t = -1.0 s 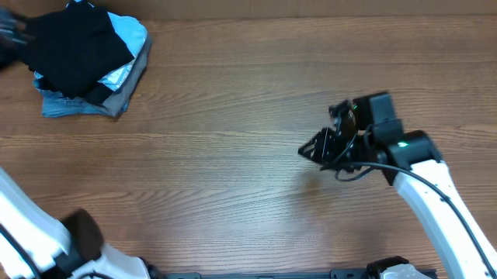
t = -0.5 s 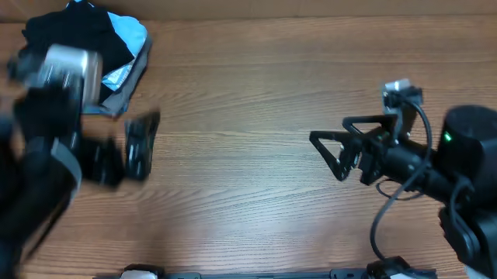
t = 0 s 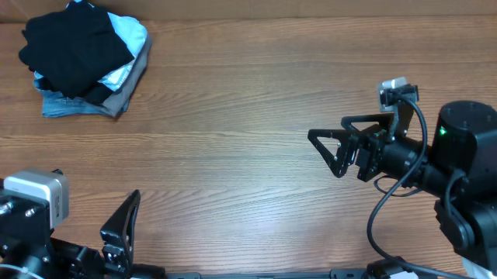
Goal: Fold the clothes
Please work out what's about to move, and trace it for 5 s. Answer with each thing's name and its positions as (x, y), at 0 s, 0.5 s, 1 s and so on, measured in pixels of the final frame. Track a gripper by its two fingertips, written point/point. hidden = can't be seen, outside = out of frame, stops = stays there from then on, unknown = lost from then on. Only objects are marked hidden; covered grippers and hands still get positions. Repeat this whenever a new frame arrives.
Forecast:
robot's left gripper: (67, 173)/(139, 191) (67, 172)/(139, 190) (67, 172)/(139, 190) (67, 173)/(139, 190) (67, 173)/(139, 190) (67, 172)/(139, 190) (67, 172)/(139, 190) (67, 172)/(139, 190) (56, 164)/(131, 180) (72, 138)/(143, 153) (119, 160)/(170, 171)
robot's right gripper: (309, 136)/(341, 122) (298, 123)/(329, 116) (320, 132)/(356, 117) (374, 181)/(430, 157) (338, 177)/(380, 162) (330, 178)/(369, 163) stops

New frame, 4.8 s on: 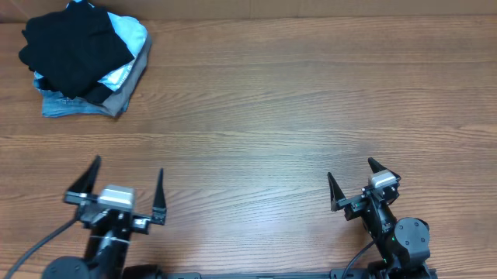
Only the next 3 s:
robot's left gripper: (100, 156)/(159, 167) (132, 162)/(178, 173) (139, 167)/(180, 176) stops

